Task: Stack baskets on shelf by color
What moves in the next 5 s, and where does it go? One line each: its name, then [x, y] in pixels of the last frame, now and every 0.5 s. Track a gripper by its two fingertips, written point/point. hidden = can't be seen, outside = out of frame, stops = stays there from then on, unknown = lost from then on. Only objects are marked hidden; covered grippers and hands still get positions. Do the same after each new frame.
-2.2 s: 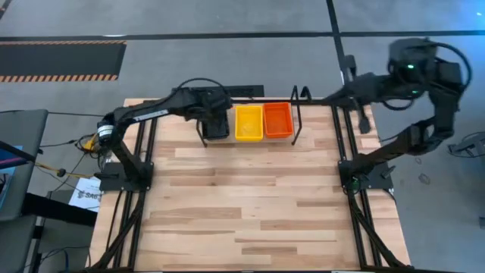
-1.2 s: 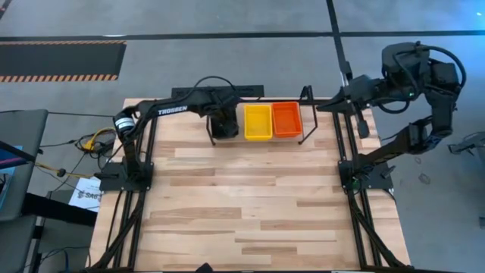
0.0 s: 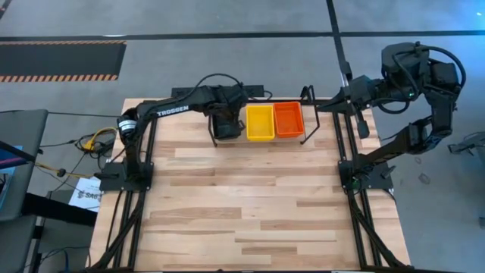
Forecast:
robot's left gripper: [235, 114]/[235, 114] [237, 123]/[237, 123] [236, 123]/[236, 123] [240, 127]/[240, 127] [244, 133]/[244, 133] [246, 130]/[246, 130] [242, 140]/[242, 140] [236, 153]/[236, 153] [232, 153]/[232, 153] [227, 147]/[227, 147] [231, 150]/[231, 150]

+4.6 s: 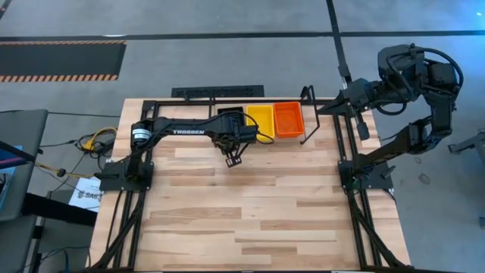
robot's left gripper: [227, 147]/[227, 147] [230, 146]/[230, 146] [224, 142]/[224, 142] [232, 143]/[232, 143] [220, 126]/[220, 126] [204, 109]/[204, 109] stops
robot's right gripper: [317, 115]/[317, 114] [317, 115]/[317, 114] [317, 115]/[317, 114] [318, 101]/[318, 101] [307, 122]/[307, 122] [291, 140]/[291, 140] [283, 134]/[283, 134] [286, 127]/[286, 127] [284, 128]/[284, 128] [283, 129]/[283, 129] [285, 133]/[285, 133]

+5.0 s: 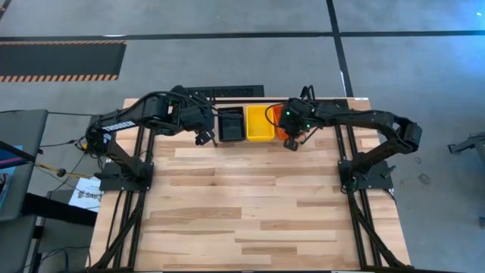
robot's left gripper: [202, 111]/[202, 111] [202, 111]/[202, 111] [202, 112]/[202, 112] [202, 112]/[202, 112] [202, 112]/[202, 112] [206, 123]/[206, 123] [218, 156]/[218, 156] [218, 158]/[218, 158] [209, 161]/[209, 161] [204, 161]/[204, 161] [203, 162]/[203, 162]
robot's right gripper: [285, 133]/[285, 133] [275, 124]/[275, 124] [284, 112]/[284, 112] [289, 112]/[289, 112] [286, 111]/[286, 111] [288, 110]/[288, 110] [352, 133]/[352, 133] [383, 147]/[383, 147] [362, 147]/[362, 147] [363, 137]/[363, 136] [354, 138]/[354, 137]

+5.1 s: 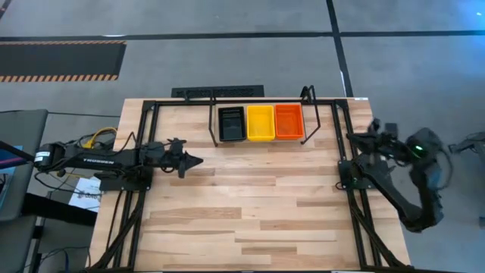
robot's left gripper: [203, 161]/[203, 161] [204, 155]/[204, 155] [198, 151]/[198, 151] [197, 156]/[197, 156] [197, 156]/[197, 156] [195, 153]/[195, 153] [187, 162]/[187, 162] [183, 164]/[183, 164] [188, 162]/[188, 162] [190, 152]/[190, 152] [190, 152]/[190, 152]
robot's right gripper: [346, 135]/[346, 134] [321, 134]/[321, 133] [306, 143]/[306, 142] [302, 152]/[302, 151] [302, 153]/[302, 152] [302, 153]/[302, 152] [302, 158]/[302, 157] [303, 158]/[303, 157] [303, 157]/[303, 156] [301, 159]/[301, 158] [300, 162]/[300, 161]

